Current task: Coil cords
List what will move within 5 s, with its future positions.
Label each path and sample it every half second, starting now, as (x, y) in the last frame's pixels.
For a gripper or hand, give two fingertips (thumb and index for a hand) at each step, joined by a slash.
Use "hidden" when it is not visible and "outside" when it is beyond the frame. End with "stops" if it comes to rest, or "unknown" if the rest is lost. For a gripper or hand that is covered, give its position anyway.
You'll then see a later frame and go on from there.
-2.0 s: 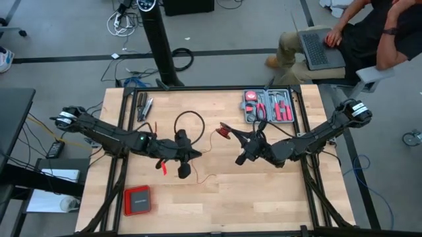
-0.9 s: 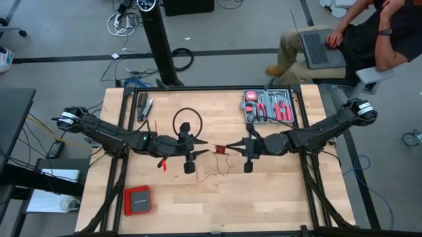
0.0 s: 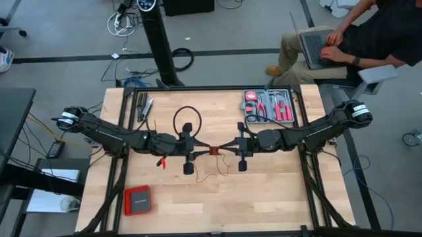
red wire spool: (214, 151) (214, 150) (212, 142) (211, 137) (210, 134) (211, 134) (210, 134) (209, 135) (208, 137) (207, 139) (202, 133)
thin red wire: (214, 168) (214, 167) (213, 164) (213, 162) (213, 161) (213, 161) (212, 160) (212, 158) (214, 157) (216, 156) (215, 153)
hand on the left: (336, 45)/(328, 45) (326, 43)/(316, 46) stops
robot's left gripper: (210, 146)/(210, 151) (210, 149)/(210, 149) (208, 143)/(208, 143) (206, 131)/(206, 131) (205, 132)/(205, 132) (205, 132)/(205, 132) (204, 133)/(204, 133) (203, 128)/(203, 128) (208, 126)/(208, 126) (208, 137)/(208, 137) (197, 131)/(197, 131)
robot's right gripper: (220, 147)/(220, 147) (220, 147)/(220, 146) (232, 137)/(232, 133) (228, 142)/(228, 140) (227, 151)/(228, 149) (225, 150)/(226, 147) (226, 144)/(226, 144) (217, 150)/(217, 150) (216, 150)/(216, 150) (234, 136)/(234, 136) (235, 135)/(235, 135)

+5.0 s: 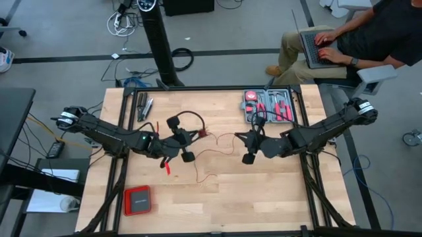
red wire spool: (202, 133) (196, 115) (210, 117) (208, 134) (199, 128) (198, 116) (204, 127) (211, 144) (213, 151) stops
thin red wire: (215, 153) (208, 155) (210, 157) (216, 153) (219, 152) (214, 159) (217, 161) (221, 163) stops
hand on the left: (326, 43)/(317, 45) (327, 43)/(318, 46) (326, 43)/(316, 45) (331, 44)/(323, 46) (333, 45)/(326, 47) (333, 45)/(326, 47) (330, 44)/(322, 46) (327, 44)/(317, 46) (324, 46)/(313, 48) (328, 43)/(320, 45) (327, 43)/(318, 45)
robot's left gripper: (197, 131)/(197, 131) (191, 115)/(191, 115) (204, 117)/(204, 117) (203, 137)/(203, 137) (190, 125)/(190, 125) (190, 114)/(190, 114) (198, 120)/(198, 120) (207, 140)/(207, 140) (208, 147)/(208, 147) stops
robot's right gripper: (235, 135)/(235, 135) (222, 149)/(222, 149) (220, 149)/(220, 149) (243, 123)/(243, 123) (243, 137)/(243, 137) (235, 161)/(235, 161) (238, 150)/(238, 148) (242, 141)/(243, 138) (228, 151)/(228, 147) (222, 150)/(222, 147) (220, 149)/(220, 146)

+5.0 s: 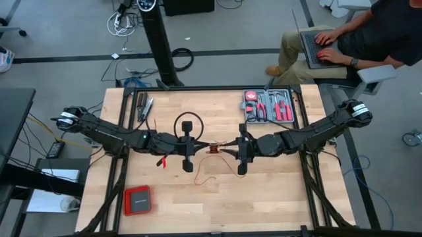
red wire spool: (214, 149) (214, 150) (214, 150) (216, 145) (218, 134) (217, 130) (215, 129) (214, 129) (213, 128) (212, 129) (218, 126)
hand on the left: (327, 43)/(318, 45) (331, 44)/(324, 46) (334, 44)/(328, 47) (334, 44)/(328, 46) (334, 43)/(328, 45) (333, 44)/(327, 46) (330, 44)/(322, 46) (327, 43)/(318, 46) (326, 43)/(316, 45) (327, 43)/(318, 45) (331, 44)/(323, 47)
robot's left gripper: (208, 145)/(208, 145) (208, 145)/(208, 145) (210, 145)/(210, 145) (208, 137)/(208, 139) (206, 138)/(207, 143) (211, 139)/(212, 144) (213, 139)/(214, 144) (212, 136)/(213, 140) (212, 136)/(213, 138) (213, 139)/(213, 139) (216, 153)/(216, 153)
robot's right gripper: (220, 149)/(220, 146) (220, 149)/(220, 146) (218, 147)/(218, 145) (220, 141)/(220, 141) (225, 130)/(225, 130) (224, 126)/(224, 126) (221, 128)/(221, 128) (220, 127)/(220, 127) (220, 126)/(220, 126) (219, 127)/(219, 127) (225, 124)/(225, 124)

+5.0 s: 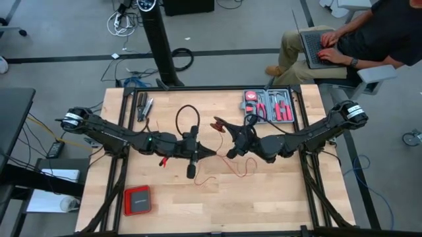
red wire spool: (218, 126) (226, 134) (227, 144) (223, 146) (216, 146) (214, 142) (213, 139) (213, 136) (212, 130) (211, 124) (212, 124)
robot's left gripper: (216, 153)/(216, 153) (206, 146)/(206, 146) (198, 144)/(198, 145) (199, 141)/(200, 146) (206, 137)/(207, 142) (208, 130)/(209, 135) (211, 131)/(211, 135) (210, 134)/(210, 135) (209, 127)/(209, 127) (207, 121)/(207, 121) (208, 121)/(208, 121)
robot's right gripper: (225, 124)/(225, 124) (233, 133)/(233, 133) (232, 143)/(232, 143) (227, 142)/(227, 142) (221, 142)/(221, 142) (217, 136)/(217, 136) (217, 135)/(217, 135) (219, 133)/(219, 131) (222, 139)/(222, 137) (213, 141)/(213, 139) (211, 140)/(211, 138)

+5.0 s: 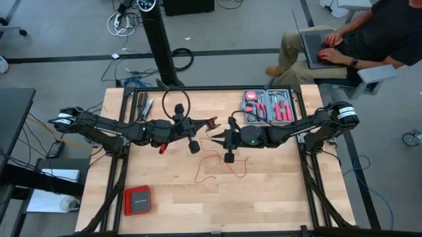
thin red wire: (220, 159) (220, 159) (220, 159) (224, 154) (223, 155) (220, 157) (223, 155) (225, 150) (222, 153) (222, 158) (225, 157)
hand on the left: (334, 45)/(328, 47) (334, 44)/(328, 46) (333, 45)/(326, 47) (332, 45)/(325, 47) (327, 44)/(318, 46) (326, 44)/(317, 46) (326, 44)/(317, 46) (326, 44)/(317, 46) (326, 44)/(317, 46) (327, 44)/(318, 46) (330, 45)/(323, 47)
robot's right gripper: (211, 140)/(211, 138) (211, 139)/(211, 137) (216, 132)/(216, 132) (231, 118)/(231, 118) (228, 129)/(228, 129) (217, 143)/(217, 143) (223, 129)/(223, 129) (237, 113)/(237, 113) (233, 130)/(233, 130) (223, 152)/(223, 152) (224, 135)/(224, 135)

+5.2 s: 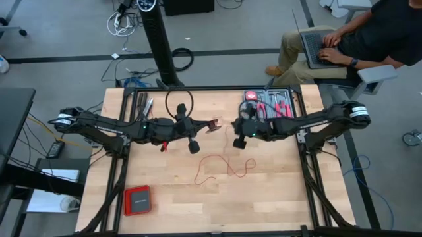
red wire spool: (213, 126) (202, 119) (199, 112) (206, 115) (212, 119) (212, 122) (212, 126) (212, 131) (212, 138) (212, 139) (213, 133)
thin red wire: (226, 155) (227, 143) (226, 153) (224, 159) (224, 160) (224, 161) stops
hand on the left: (332, 45)/(326, 47) (333, 45)/(326, 47) (328, 45)/(321, 47) stops
robot's left gripper: (208, 123)/(208, 123) (199, 116)/(199, 116) (192, 108)/(192, 108) (204, 112)/(204, 112) (207, 117)/(207, 117) (207, 120)/(207, 120) (206, 120)/(207, 120) (206, 126)/(206, 126) (207, 134)/(207, 134) (207, 142)/(207, 143) (204, 117)/(204, 117)
robot's right gripper: (232, 123)/(232, 123) (244, 113)/(244, 113) (239, 145)/(239, 145) (226, 152)/(226, 152) (220, 150)/(220, 150) (226, 135)/(226, 135) (234, 152)/(234, 150) (238, 140)/(238, 138) (225, 137)/(224, 134) (224, 140)/(224, 137) (224, 129)/(224, 127)

